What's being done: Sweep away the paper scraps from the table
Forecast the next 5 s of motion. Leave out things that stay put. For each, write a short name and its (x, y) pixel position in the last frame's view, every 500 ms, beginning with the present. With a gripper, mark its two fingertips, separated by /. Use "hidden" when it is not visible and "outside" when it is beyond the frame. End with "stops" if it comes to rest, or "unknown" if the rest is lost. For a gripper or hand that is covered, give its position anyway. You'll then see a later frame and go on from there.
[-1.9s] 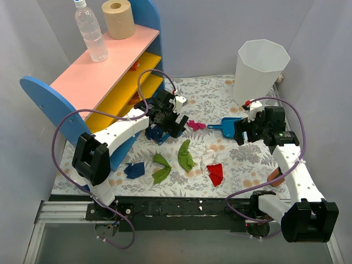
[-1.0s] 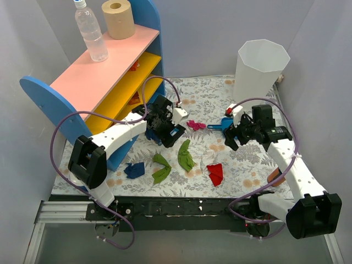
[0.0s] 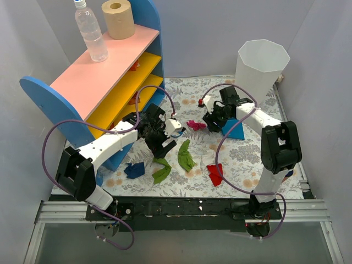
blue hand brush: (172, 133) (172, 133) (172, 133) (172, 133) (172, 133) (172, 133) (172, 133) (171, 132) (176, 124) (177, 119) (176, 119)
robot's left gripper: (155, 143)/(164, 157) (155, 142)/(165, 156) (157, 141)/(167, 154) (160, 139)/(169, 150) (170, 122)/(179, 130) (169, 119)/(176, 124) (171, 122)/(175, 124) (174, 122)/(175, 122) (181, 115)/(181, 115) (182, 106)/(183, 107) (182, 107)/(183, 108)
robot's right gripper: (210, 130)/(214, 122) (205, 132)/(210, 124) (210, 153)/(215, 142) (221, 168)/(226, 154) (220, 158)/(227, 145) (223, 154)/(233, 143) (224, 152)/(234, 142) (222, 151)/(232, 141) (217, 139)/(228, 130) (200, 121)/(210, 116) (187, 120)/(192, 118)

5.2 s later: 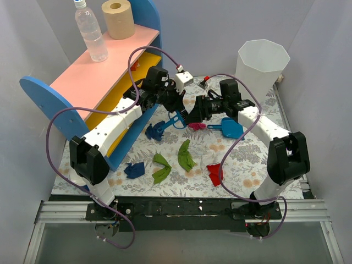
blue hand brush: (175, 119) (185, 117) (199, 113) (197, 116) (191, 119) (186, 123) (188, 121) (199, 121) (201, 122) (195, 124) (190, 125)
robot's left gripper: (183, 106)/(184, 107) (181, 99)/(192, 110) (186, 113)/(194, 121) (193, 125)/(193, 126) (177, 129)/(177, 130) (178, 128)/(178, 129) (181, 127)/(181, 128) (187, 120)/(190, 124) (196, 123)/(197, 123) (186, 121)/(187, 122) (179, 125)/(180, 126)
robot's right gripper: (184, 121)/(189, 119) (192, 116)/(192, 116) (207, 116)/(207, 116) (207, 120)/(209, 118) (203, 118)/(205, 106) (195, 129)/(196, 118) (191, 119)/(191, 119) (208, 119)/(208, 119) (210, 120)/(210, 120) (215, 109)/(221, 98) (197, 130)/(198, 114)

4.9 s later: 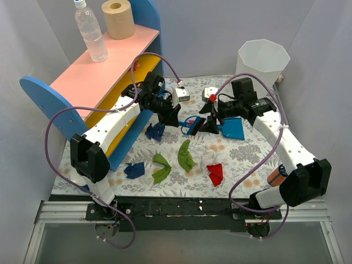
blue hand brush: (190, 125) (190, 124) (196, 124) (198, 126) (199, 127) (199, 127) (199, 126) (199, 124) (194, 126) (184, 130) (180, 133)
robot's left gripper: (179, 125)/(179, 126) (181, 121)/(182, 125) (186, 117)/(188, 120) (192, 119)/(193, 121) (193, 117)/(194, 118) (195, 116)/(195, 118) (195, 116)/(196, 117) (195, 115)/(196, 116) (194, 117)/(194, 118) (177, 126)/(178, 127) (176, 127)/(177, 128)
robot's right gripper: (198, 129)/(199, 113) (194, 124)/(194, 123) (200, 125)/(200, 124) (202, 126)/(202, 125) (202, 129)/(203, 129) (202, 128)/(202, 128) (202, 126)/(202, 126) (201, 123)/(201, 123) (203, 120)/(209, 114) (222, 118)/(231, 115) (222, 126)/(231, 124)

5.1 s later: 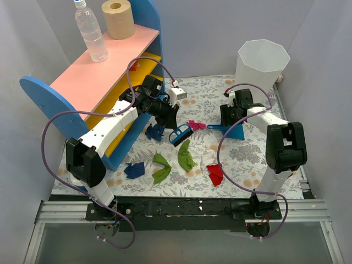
blue dustpan: (229, 128) (229, 128) (230, 128) (232, 129) (231, 129) (231, 129) (231, 129) (232, 129) (233, 129) (234, 133) (233, 146)
robot's right gripper: (222, 125)/(230, 123) (220, 121)/(227, 120) (221, 122)/(225, 121) (222, 125)/(223, 124) (221, 128)/(225, 125) (218, 123)/(222, 121) (219, 125)/(222, 124) (221, 125)/(223, 124) (221, 128)/(221, 128) (229, 141)/(229, 141) (236, 158)/(231, 141)

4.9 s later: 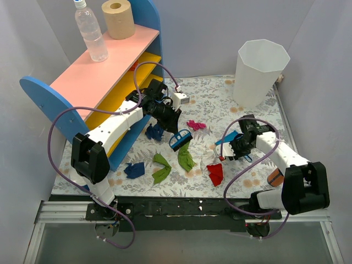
blue hand brush: (179, 139) (180, 139) (179, 142) (179, 141) (179, 141) (184, 142) (189, 144) (191, 149) stops
blue dustpan: (233, 145) (233, 148) (232, 147) (232, 147) (232, 148) (233, 147) (233, 147) (232, 152) stops
robot's left gripper: (177, 132)/(178, 133) (178, 132)/(179, 134) (176, 136)/(177, 137) (177, 135)/(178, 136) (177, 135)/(178, 136) (177, 135)/(178, 136) (188, 137)/(189, 138) (189, 142)/(190, 143) stops
robot's right gripper: (236, 155)/(233, 149) (230, 145)/(235, 133) (243, 161)/(250, 155) (243, 162)/(249, 158) (245, 163)/(248, 160) (248, 162)/(249, 161) (250, 160)/(251, 159) (244, 166)/(249, 161) (244, 170)/(251, 162) stops

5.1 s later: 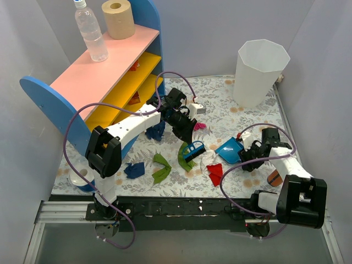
blue hand brush: (193, 150) (194, 149) (211, 150) (213, 157) (209, 145) (205, 129) (204, 120) (207, 122) (212, 128) (207, 119) (208, 131)
blue dustpan: (233, 152) (234, 150) (244, 150) (249, 141) (246, 147) (241, 157) (238, 161) (236, 159) (233, 156) stops
red paper scrap: (215, 174) (215, 174) (215, 174) (216, 171) (215, 161) (212, 150) (211, 144) (211, 144) (211, 144) (213, 145) (217, 148)
robot's left gripper: (191, 143)/(192, 144) (192, 142)/(193, 143) (206, 142)/(207, 143) (209, 154)/(210, 154) (206, 124)/(207, 125) (205, 121)/(206, 121) (198, 110)/(199, 111) (206, 119)/(207, 119) (209, 122)/(210, 123) (202, 109)/(203, 110) (208, 130)/(209, 130)
robot's right gripper: (243, 168)/(249, 163) (245, 164)/(248, 161) (258, 161)/(261, 159) (263, 154)/(267, 151) (262, 159)/(265, 156) (257, 177)/(259, 174) (252, 169)/(254, 166) (250, 170)/(252, 168) (246, 167)/(248, 164) stops

